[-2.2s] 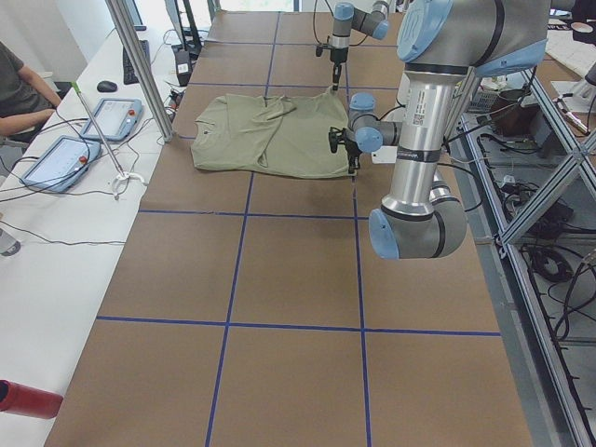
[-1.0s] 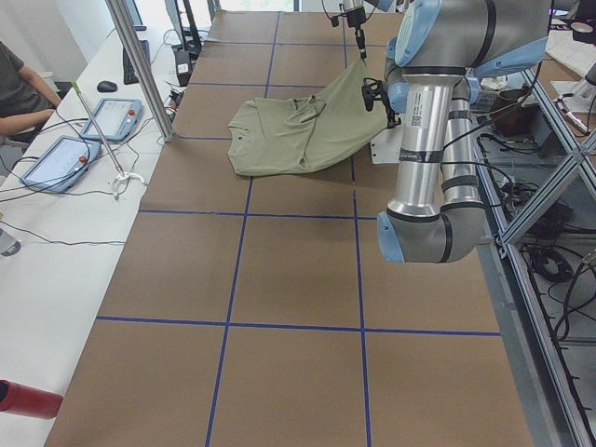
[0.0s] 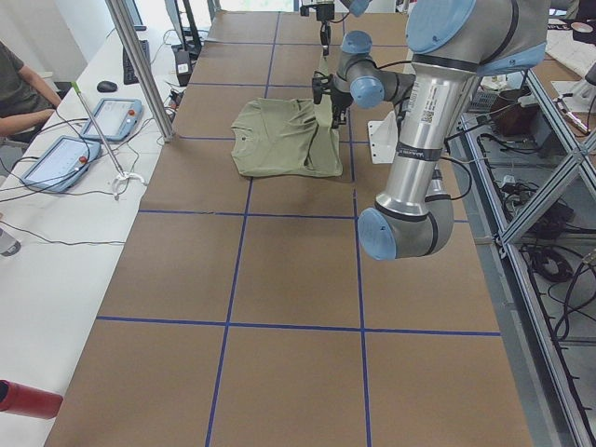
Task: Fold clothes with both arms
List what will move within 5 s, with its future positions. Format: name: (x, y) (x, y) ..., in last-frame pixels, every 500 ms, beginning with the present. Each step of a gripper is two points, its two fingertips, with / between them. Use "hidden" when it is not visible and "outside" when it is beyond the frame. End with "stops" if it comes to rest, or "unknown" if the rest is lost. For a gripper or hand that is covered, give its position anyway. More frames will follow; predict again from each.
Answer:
olive green shirt: (289, 135) (285, 136) (280, 137) (278, 137) stops
robot's left gripper: (335, 128)/(335, 128) (300, 135)/(300, 135) (275, 144)/(275, 143) (263, 157)/(263, 156) (257, 164)/(257, 163) (253, 165)/(253, 165) (247, 170)/(247, 170) (246, 171)/(245, 168) (248, 168)/(246, 150) (250, 160)/(248, 141) (251, 157)/(248, 138)
robot's right gripper: (327, 57)/(327, 57) (304, 63)/(304, 62) (283, 69)/(283, 68) (268, 75)/(268, 74) (260, 81)/(261, 81) (254, 85)/(255, 85) (254, 89)/(254, 89) (254, 89)/(254, 89) (256, 88)/(261, 83) (294, 90)/(297, 83) (307, 101)/(309, 93)

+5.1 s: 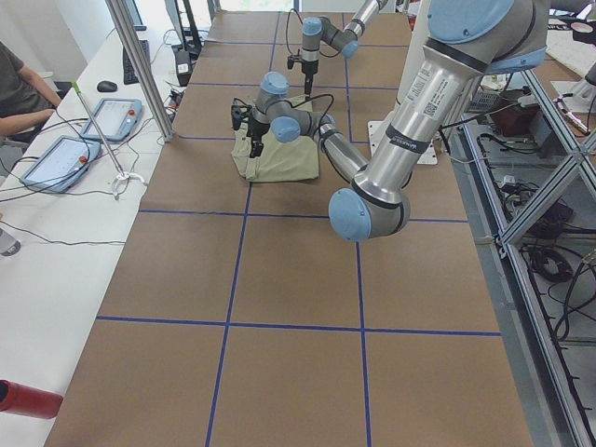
olive green shirt: (276, 141) (276, 141) (276, 140) (282, 134) (301, 121) (315, 112) (319, 111) (323, 110) stops
robot's left gripper: (251, 157)/(249, 138) (252, 158)/(249, 139) (252, 160)/(250, 141) (252, 158)/(250, 138) (253, 155)/(251, 135) (255, 151)/(253, 131) (263, 147)/(262, 128) (292, 144)/(289, 125) (324, 145)/(317, 128) (332, 148)/(322, 134) (334, 151)/(324, 138)
robot's right gripper: (308, 101)/(309, 94) (308, 101)/(308, 97) (308, 99)/(308, 99) (318, 88)/(318, 88) (344, 73)/(344, 73) (367, 69)/(367, 68) (374, 71)/(374, 68) (350, 67)/(353, 61) (315, 58)/(320, 55) (308, 57)/(314, 55) (307, 56)/(313, 54)

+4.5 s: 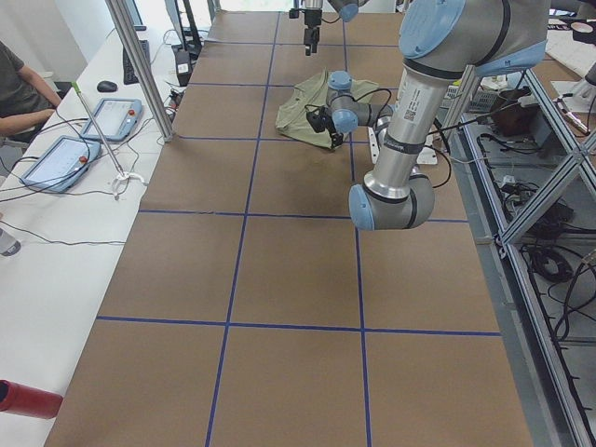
olive green shirt: (324, 110) (324, 110) (324, 110) (322, 109) (313, 116) (304, 122) (292, 127) (280, 132) (271, 135) stops
robot's left gripper: (332, 149)/(322, 134) (334, 151)/(324, 138) (331, 147)/(328, 143) (324, 144)/(324, 143) (295, 146)/(295, 146) (262, 153)/(262, 152) (225, 144)/(225, 144) (212, 141)/(211, 137) (207, 137)/(205, 120) (222, 143)/(221, 123) (244, 138)/(243, 117)
robot's right gripper: (308, 57)/(314, 55) (307, 56)/(313, 54) (306, 55)/(312, 53) (306, 55)/(312, 52) (304, 53)/(310, 51) (303, 52)/(309, 51) (302, 52)/(308, 51) (301, 52)/(307, 51) (299, 60)/(305, 58) (300, 81)/(303, 74) (304, 109)/(304, 97)

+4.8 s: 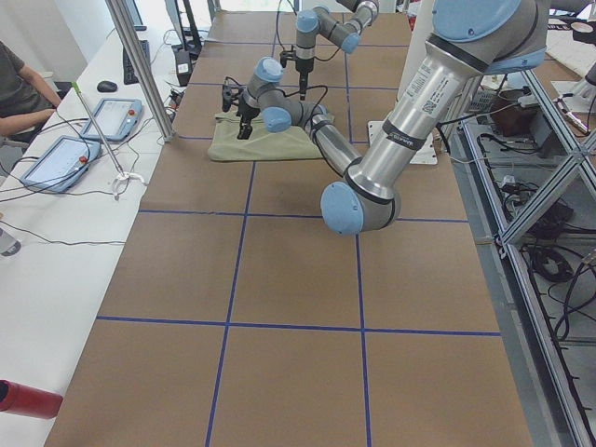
robot's left gripper: (237, 139)/(236, 119) (248, 138)/(248, 117) (252, 139)/(251, 118) (252, 139)/(251, 118) (253, 138)/(252, 117) (256, 139)/(255, 119) stops
robot's right gripper: (303, 98)/(304, 87) (307, 116)/(305, 103) (313, 118)/(310, 104) (317, 119)/(314, 104) (318, 118)/(315, 104) (316, 113)/(312, 99) (317, 103)/(313, 89) (304, 102)/(300, 88) (285, 117)/(281, 103) (279, 121)/(276, 107) (280, 119)/(277, 105)

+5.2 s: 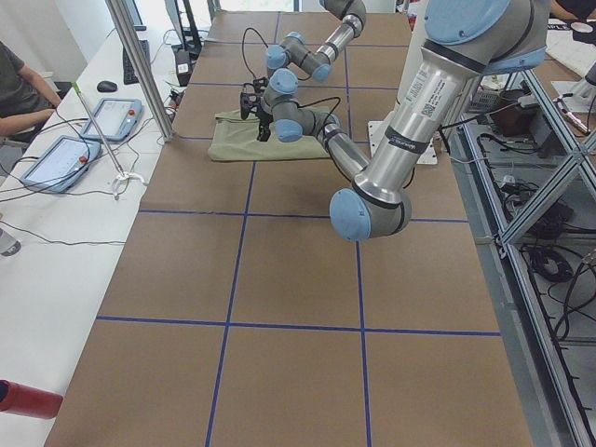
robot's right gripper: (280, 118)/(277, 104) (276, 108)/(273, 94) (270, 103)/(267, 89) (258, 109)/(255, 96) (251, 117)/(249, 104) (251, 118)/(248, 103) (246, 108)/(243, 94) (242, 102)/(239, 88) (233, 111)/(230, 97) stops

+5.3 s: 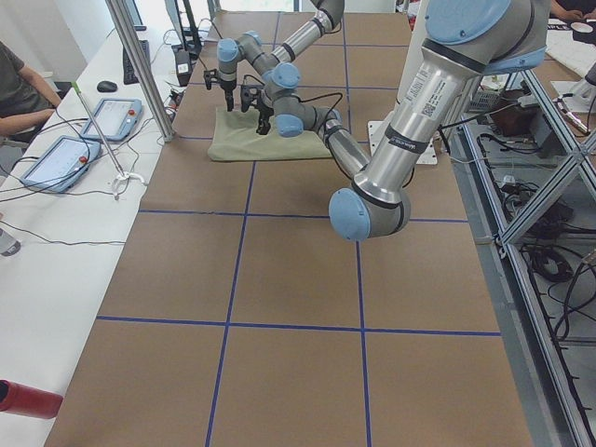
robot's left gripper: (258, 132)/(257, 110) (258, 131)/(258, 109) (274, 135)/(271, 114) (305, 145)/(298, 126) (329, 148)/(320, 132) (340, 151)/(330, 136) (338, 156)/(328, 142) (334, 158)/(325, 145) (333, 155)/(326, 145) (332, 154)/(328, 148) (331, 151)/(330, 150)
robot's right gripper: (230, 110)/(227, 95) (227, 106)/(225, 92) (238, 99)/(235, 86) (262, 85)/(261, 74) (278, 76)/(276, 65) (280, 76)/(279, 66) stops

